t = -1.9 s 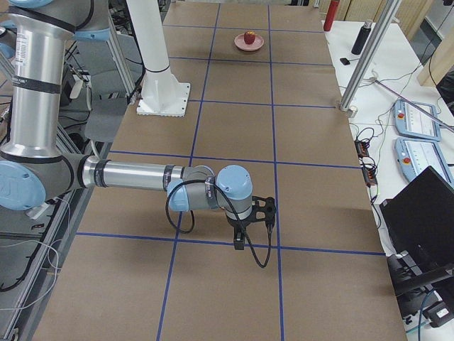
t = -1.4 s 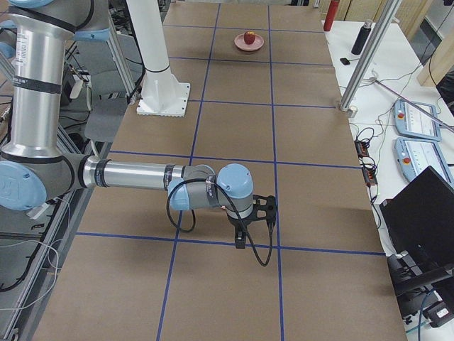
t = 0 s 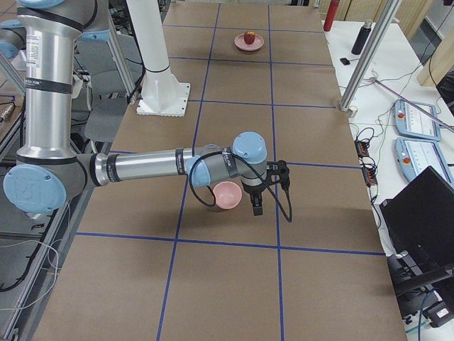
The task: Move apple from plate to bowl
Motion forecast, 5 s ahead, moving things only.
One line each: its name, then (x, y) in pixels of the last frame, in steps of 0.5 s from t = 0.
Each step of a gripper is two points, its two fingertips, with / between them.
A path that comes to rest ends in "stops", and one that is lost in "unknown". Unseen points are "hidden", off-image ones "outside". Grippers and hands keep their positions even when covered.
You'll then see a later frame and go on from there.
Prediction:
pink bowl: (227, 195) (227, 195) (227, 195) (227, 195) (232, 188) (245, 169) (257, 150) (257, 126) (256, 101) (245, 95) (243, 94)
robot's right gripper: (254, 187)/(258, 210) (240, 183)/(241, 205) (232, 191)/(233, 209) (228, 197)/(229, 209) (228, 203)/(229, 208) (234, 196)/(234, 197) (255, 164)/(255, 165) (260, 132)/(260, 133) (253, 109)/(253, 109) (243, 102)/(242, 102) (240, 103)/(240, 103)

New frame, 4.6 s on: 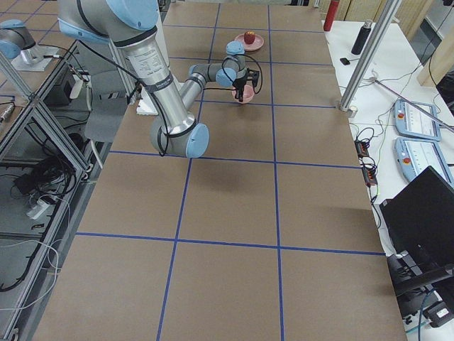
robot's left gripper: outside/(243, 0) outside/(243, 0) outside/(243, 0) outside outside (259, 5)/(255, 10) (256, 18)/(252, 24) (254, 30)/(249, 36) (253, 35)/(248, 41) (253, 38)/(249, 44) (253, 41)/(248, 46)
robot's right gripper: (242, 102)/(241, 102) (240, 103)/(240, 103) (243, 97)/(242, 103) (262, 95)/(261, 109) (279, 130)/(282, 146) (266, 185)/(274, 206) (246, 215)/(254, 239) (243, 217)/(250, 241) stops

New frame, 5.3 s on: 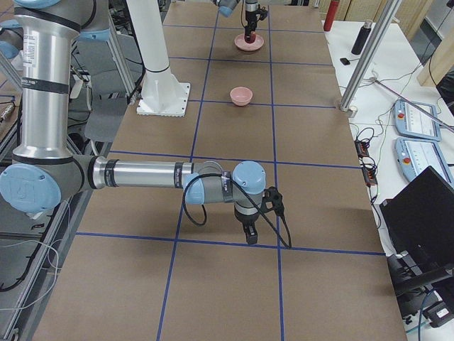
red apple: (250, 37) (248, 53) (247, 68) (245, 82) (243, 88) (242, 94) stops
robot's left gripper: (253, 40)/(249, 44) (256, 39)/(254, 45) (248, 62)/(248, 68) (248, 83)/(249, 91) (242, 91)/(242, 99) (241, 92)/(242, 101) (242, 90)/(242, 99) (245, 71)/(245, 79) (250, 40)/(247, 48) (253, 10)/(249, 17) outside/(245, 1)

